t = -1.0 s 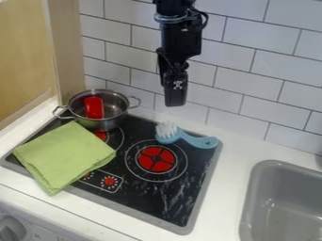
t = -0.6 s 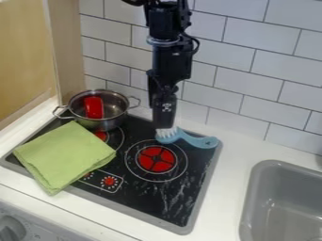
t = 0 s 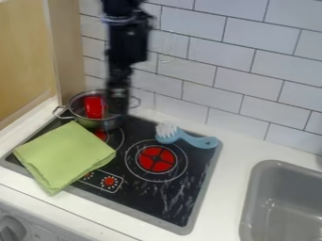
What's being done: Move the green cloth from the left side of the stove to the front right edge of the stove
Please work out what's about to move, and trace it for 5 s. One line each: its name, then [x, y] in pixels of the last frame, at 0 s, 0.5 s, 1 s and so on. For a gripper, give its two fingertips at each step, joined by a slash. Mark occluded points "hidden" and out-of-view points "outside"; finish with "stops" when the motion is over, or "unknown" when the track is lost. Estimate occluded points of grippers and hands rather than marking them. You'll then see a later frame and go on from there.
green cloth: [64, 156] [64, 156] [64, 156] [64, 156] [64, 156] [69, 157] [90, 166] [121, 176] [140, 186] [160, 196] [164, 198]
black robot gripper: [117, 115]/[119, 96] [64, 122]/[72, 101] [51, 137]/[60, 114] [37, 151]/[47, 127] [39, 165]/[49, 139] [46, 172]/[56, 145] [64, 180]/[76, 152] [93, 189]/[107, 160] [111, 198]/[128, 169] [129, 207]/[149, 178] [132, 180]/[151, 153]

